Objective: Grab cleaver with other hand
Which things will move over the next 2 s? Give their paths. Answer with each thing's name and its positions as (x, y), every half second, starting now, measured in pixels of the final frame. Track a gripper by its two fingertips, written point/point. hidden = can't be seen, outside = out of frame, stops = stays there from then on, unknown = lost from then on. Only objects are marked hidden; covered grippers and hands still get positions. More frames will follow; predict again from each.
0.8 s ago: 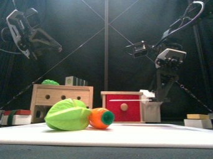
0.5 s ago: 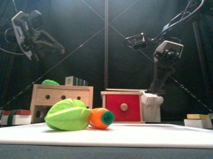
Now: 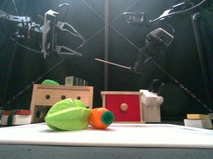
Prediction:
toy cleaver with black handle: (119, 66) (116, 61) (116, 61) stops
left gripper: (85, 40)/(82, 55) (93, 42)/(87, 60) (100, 43)/(94, 61) (104, 45)/(99, 64) (104, 53)/(101, 64)
right gripper: (137, 72)/(135, 70) (132, 68)/(131, 66) stops

